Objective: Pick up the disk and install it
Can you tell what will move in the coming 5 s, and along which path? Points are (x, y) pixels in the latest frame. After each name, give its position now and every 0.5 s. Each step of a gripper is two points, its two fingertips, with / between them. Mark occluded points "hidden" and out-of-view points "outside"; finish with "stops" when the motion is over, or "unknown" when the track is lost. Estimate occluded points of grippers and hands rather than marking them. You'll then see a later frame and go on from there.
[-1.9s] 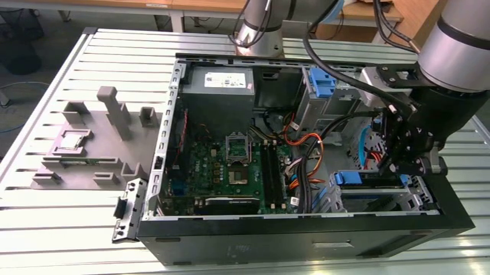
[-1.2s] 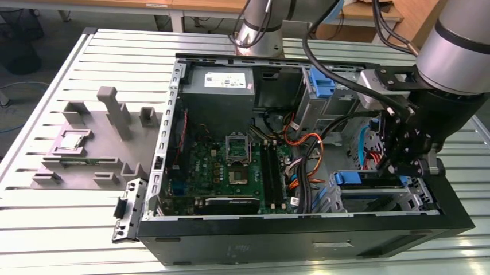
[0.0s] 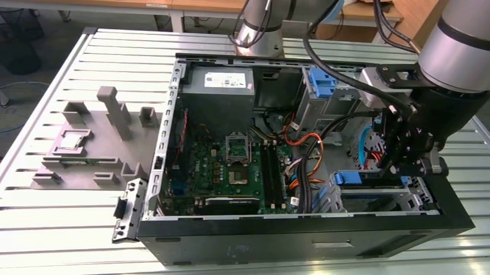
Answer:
gripper: (387, 166)/(390, 174) (389, 164)/(392, 172) (390, 167)/(391, 169) (390, 168)/(390, 168) (390, 168)/(390, 168) (390, 168)/(390, 168) (388, 168)/(388, 168) (385, 168)/(385, 168) (386, 167)/(386, 167) (390, 162)/(390, 162) (389, 159)/(389, 159)

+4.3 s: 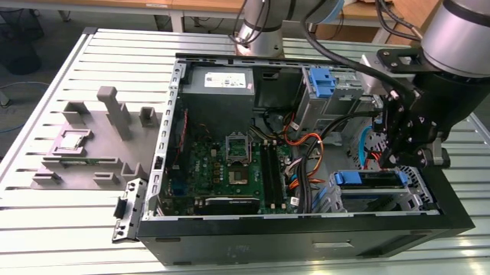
gripper: (388, 164)/(388, 164) (391, 160)/(391, 160) (384, 159)/(384, 159) (382, 157)/(382, 157) (382, 149)/(382, 150) (381, 143)/(381, 143) (381, 142)/(381, 142) (381, 142)/(381, 142) (381, 140)/(381, 141) (381, 135)/(381, 135) (379, 128)/(379, 129)

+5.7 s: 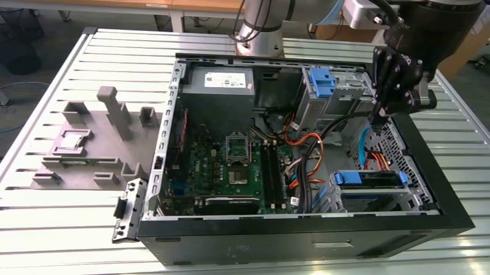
gripper: (377, 120)/(377, 120) (378, 118)/(378, 118) (379, 121)/(380, 121) (378, 122)/(379, 124) (376, 118)/(381, 127) (376, 114)/(383, 126) (375, 114)/(382, 125) (372, 115)/(378, 126) (372, 119)/(378, 129) (372, 123)/(378, 133) (374, 129)/(377, 134)

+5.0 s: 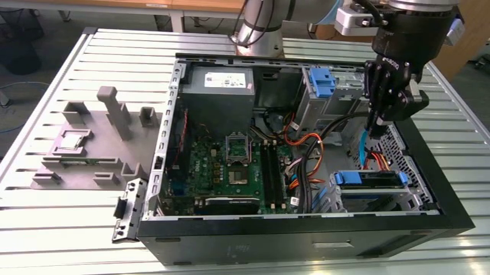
gripper: (374, 129)/(377, 134) (374, 133)/(377, 137) (373, 135)/(376, 139) (372, 134)/(377, 141) (374, 136)/(376, 139) (374, 137)/(375, 139) (374, 137)/(376, 139) (374, 137)/(376, 139) (372, 135)/(374, 138) (372, 137)/(373, 140) (374, 144)/(376, 147)

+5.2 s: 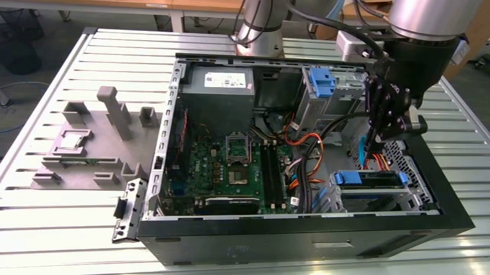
gripper: (374, 145)/(375, 148) (373, 145)/(375, 148) (373, 145)/(375, 148) (373, 145)/(375, 148) (373, 146)/(375, 148) (373, 147)/(375, 150) (374, 151)/(375, 154) (373, 154)/(375, 157) (373, 156)/(375, 159) (374, 159)/(375, 162) (374, 160)/(375, 164)

